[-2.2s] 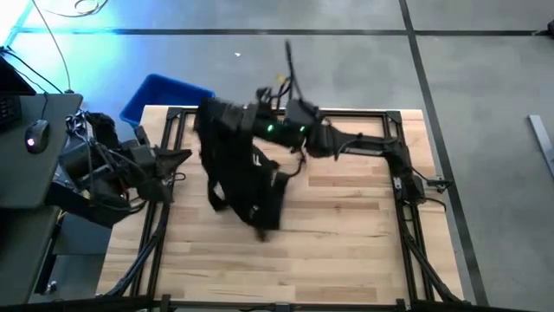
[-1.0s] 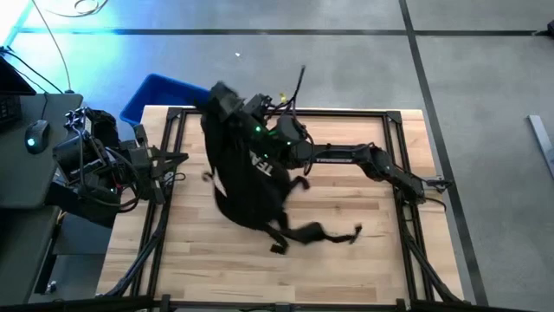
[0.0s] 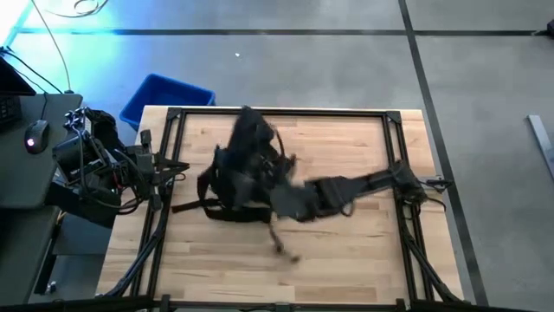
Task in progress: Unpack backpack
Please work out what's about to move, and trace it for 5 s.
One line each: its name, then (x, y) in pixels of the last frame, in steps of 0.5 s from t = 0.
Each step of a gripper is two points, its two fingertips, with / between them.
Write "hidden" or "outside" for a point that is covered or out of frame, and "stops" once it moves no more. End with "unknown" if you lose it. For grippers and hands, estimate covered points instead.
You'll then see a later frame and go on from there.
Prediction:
black backpack: (248, 165) (276, 188) (289, 207) (300, 216) (307, 229) (307, 231) (306, 231) (308, 228) (315, 237) (336, 250) (341, 251)
robot's left gripper: (190, 166)/(190, 166) (191, 163)/(191, 163) (220, 175)/(220, 175) (274, 182)/(274, 182) (295, 189)/(295, 189) (293, 189)/(293, 189) (284, 195)/(284, 195) (283, 185)/(283, 185) (264, 187)/(264, 187) (284, 206)/(284, 206) (283, 209)/(283, 209)
robot's right gripper: (225, 167)/(226, 167) (297, 232)/(299, 232) (314, 280)/(316, 280) (352, 281)/(356, 281) (368, 309)/(380, 302) (342, 252)/(352, 251) (355, 266)/(355, 266) (372, 262)/(372, 262) (356, 267)/(356, 267) (371, 279)/(371, 279) (384, 287)/(384, 287)

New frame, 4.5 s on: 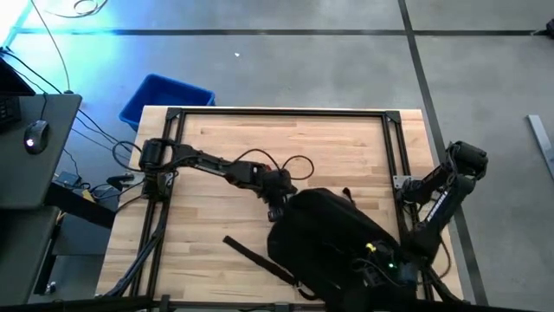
robot's left gripper: (284, 206)/(284, 206) (283, 209)/(283, 209) (268, 209)/(268, 209) (206, 154)/(206, 154) (188, 148)/(188, 148) (210, 153)/(210, 153) (226, 158)/(226, 158) (225, 155)/(225, 155) (224, 155)/(224, 155) (218, 150)/(218, 150) (208, 140)/(208, 140)
robot's right gripper: (371, 279)/(371, 279) (384, 287)/(384, 287) (366, 278)/(366, 278) (341, 185)/(341, 185) (368, 145)/(368, 145) (356, 147)/(356, 147) (341, 155)/(341, 155) (345, 140)/(345, 140) (346, 145)/(346, 145) (351, 157)/(351, 157) (352, 170)/(352, 170)

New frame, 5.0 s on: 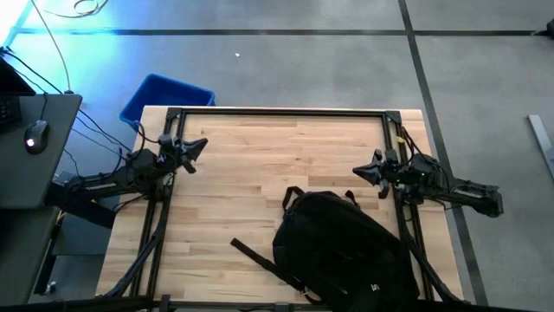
robot's left gripper: (208, 140)/(208, 140) (212, 145)/(212, 145) (212, 146)/(212, 146) (211, 144)/(211, 144) (211, 145)/(211, 145) (213, 150)/(213, 150) (214, 150)/(214, 150) (219, 177)/(219, 177) stops
robot's right gripper: (352, 170)/(352, 170) (349, 172)/(349, 172) (349, 173)/(349, 173) (348, 169)/(348, 169) (348, 173)/(348, 173) (349, 183)/(349, 183) stops

